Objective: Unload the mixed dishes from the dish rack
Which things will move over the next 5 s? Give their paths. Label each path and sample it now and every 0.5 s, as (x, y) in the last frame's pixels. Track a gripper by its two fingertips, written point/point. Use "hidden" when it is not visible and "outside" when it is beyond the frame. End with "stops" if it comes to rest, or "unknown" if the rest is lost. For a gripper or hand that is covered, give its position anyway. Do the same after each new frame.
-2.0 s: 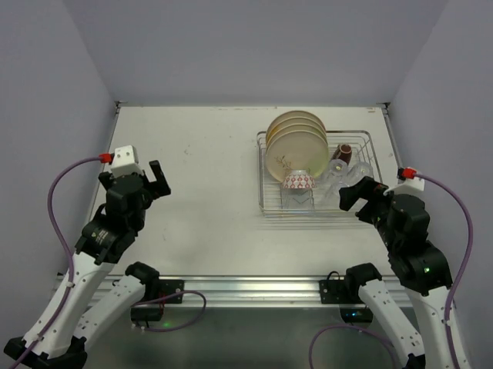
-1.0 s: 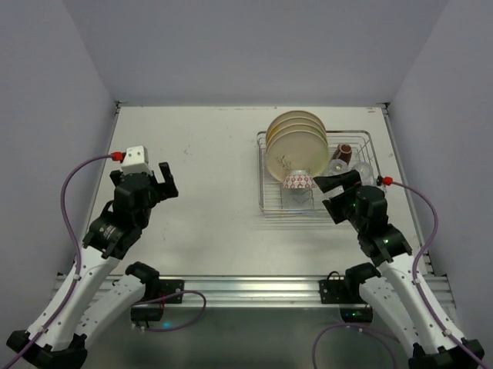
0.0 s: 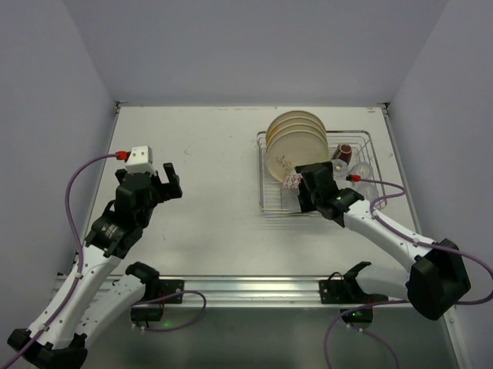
red and white patterned bowl with blue interior: (299, 181) (299, 181) (299, 181) (299, 180) (299, 179) (298, 178) (298, 177) (297, 177) (297, 173) (296, 153) (292, 150)
robot's right gripper: (297, 168)/(300, 194) (296, 159)/(297, 184) (294, 159)/(296, 182) (295, 161)/(297, 181) (293, 165)/(297, 179) (296, 172)/(297, 179) (295, 172)/(296, 176) (293, 172)/(294, 175) (292, 171)/(293, 174) (293, 146)/(293, 146) (280, 137)/(280, 137)

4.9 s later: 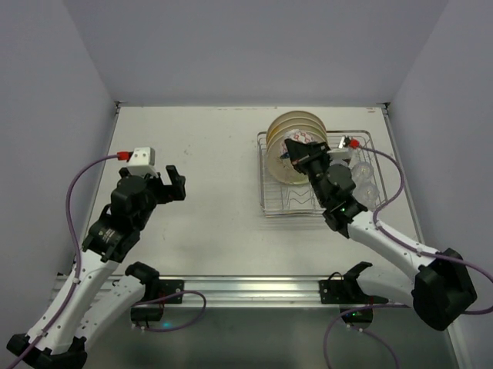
red and white patterned bowl with blue interior: (297, 145) (247, 186) (237, 211) (235, 207) (233, 201) (225, 192) (218, 159) (221, 155) stops
robot's left gripper: (154, 178)/(184, 177) (159, 121)/(189, 120) (207, 171)/(230, 175) (208, 194)/(231, 202) (212, 202)/(218, 204) (210, 193)/(210, 193) (201, 161)/(201, 161) (211, 159)/(211, 159) (207, 163)/(215, 160) (181, 148)/(206, 140) (159, 170)/(187, 168)
robot's right gripper: (287, 140)/(287, 140) (242, 204)/(242, 203) (244, 239)/(244, 239) (243, 229)/(243, 229) (237, 222)/(237, 222) (233, 227)/(230, 198) (251, 174)/(279, 154) (287, 165)/(315, 163) (288, 165)/(315, 167) (290, 148)/(312, 162) (303, 134)/(311, 159)

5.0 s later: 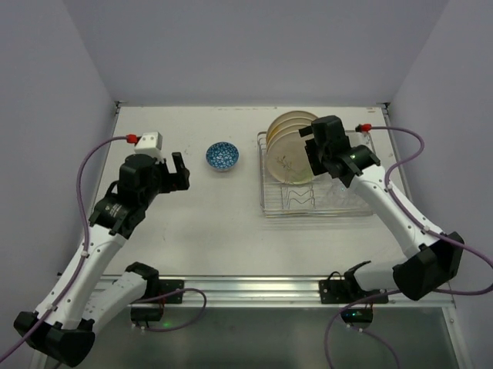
robot's left gripper: (159, 174)/(188, 172) (161, 186)/(189, 185) (161, 186)/(190, 185) (160, 186)/(188, 185) (159, 186)/(187, 184) (158, 186)/(187, 184) (158, 186)/(187, 184) (157, 185)/(185, 183) stops
robot's right gripper: (303, 132)/(311, 158) (302, 120)/(306, 144) (298, 129)/(302, 152) (298, 131)/(301, 152) (300, 135)/(301, 152) (300, 135)/(300, 148) (299, 136)/(299, 147) (301, 140)/(302, 153) (299, 137)/(300, 149) (300, 137)/(300, 148) (302, 143)/(303, 156)

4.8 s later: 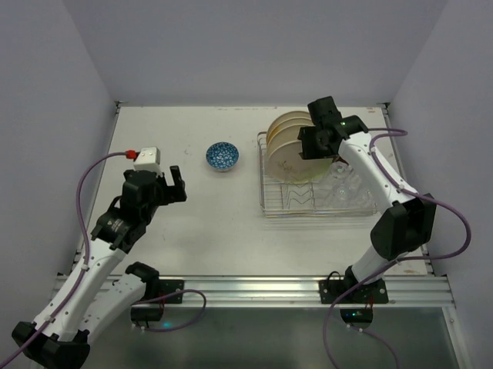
cream and green plate with twig motif: (300, 161) (300, 161) (300, 163) (301, 165) (302, 167) (302, 166) (301, 161) (299, 152) (297, 145) (279, 141) (253, 136)
robot's left gripper: (154, 185)/(183, 183) (152, 186)/(181, 183) (152, 186)/(181, 183) (152, 186)/(181, 183) (152, 186)/(181, 183) (152, 185)/(181, 183) (151, 185)/(180, 182) (151, 185)/(180, 182) (151, 185)/(180, 182) (150, 185)/(179, 181) (139, 151)/(169, 139)
robot's right gripper: (301, 141)/(302, 154) (302, 143)/(303, 155) (301, 147)/(303, 159) (301, 157)/(304, 166) (304, 160)/(305, 164) (304, 158)/(305, 161) (303, 155)/(304, 158) (300, 147)/(301, 150) (298, 139)/(301, 141) (279, 144)/(282, 143) (251, 145)/(253, 143)

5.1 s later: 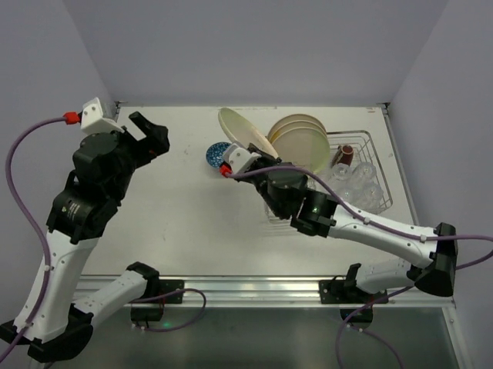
cream and green plate with twig motif: (248, 135) (235, 142) (230, 145) (225, 150) (216, 148) (202, 138) (182, 137) (163, 142) (167, 155) (168, 163) (169, 165)
robot's left gripper: (137, 142)/(165, 128) (180, 140)/(203, 129) (196, 146)/(209, 140) (202, 141)/(204, 140) (197, 149)/(199, 147) (180, 137)/(182, 135) (140, 119)/(141, 117) (143, 142)/(144, 140) (149, 158)/(150, 156) (144, 177)/(150, 163) (134, 182)/(144, 160)
robot's right gripper: (247, 147)/(249, 145) (232, 156)/(233, 154) (222, 162)/(223, 160) (220, 165)/(221, 163) (214, 171)/(218, 161) (224, 175)/(234, 162) (258, 112)/(295, 100) (266, 163)/(292, 153) (272, 168)/(296, 160) (277, 160)/(300, 162) (289, 159)/(313, 163)

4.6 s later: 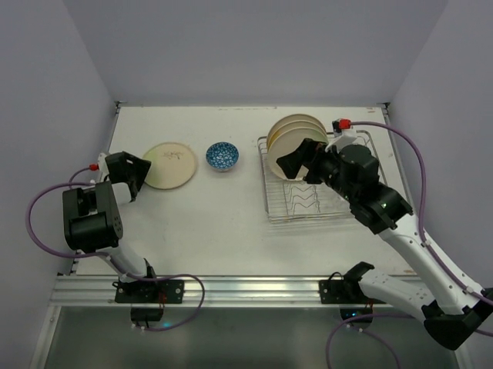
robot's left gripper: (142, 178)/(149, 163) (132, 182)/(145, 161) (226, 100)/(250, 106) (279, 126)/(294, 139) (290, 128)/(303, 141) (293, 132)/(303, 142) (297, 139)/(303, 148) (298, 145)/(300, 151) (298, 149)/(299, 151) (299, 149)/(299, 151) (300, 136)/(301, 138)
robot's right gripper: (279, 160)/(303, 162) (293, 160)/(319, 164) (330, 171)/(357, 176) (334, 183)/(360, 187) (335, 188)/(362, 191) stops

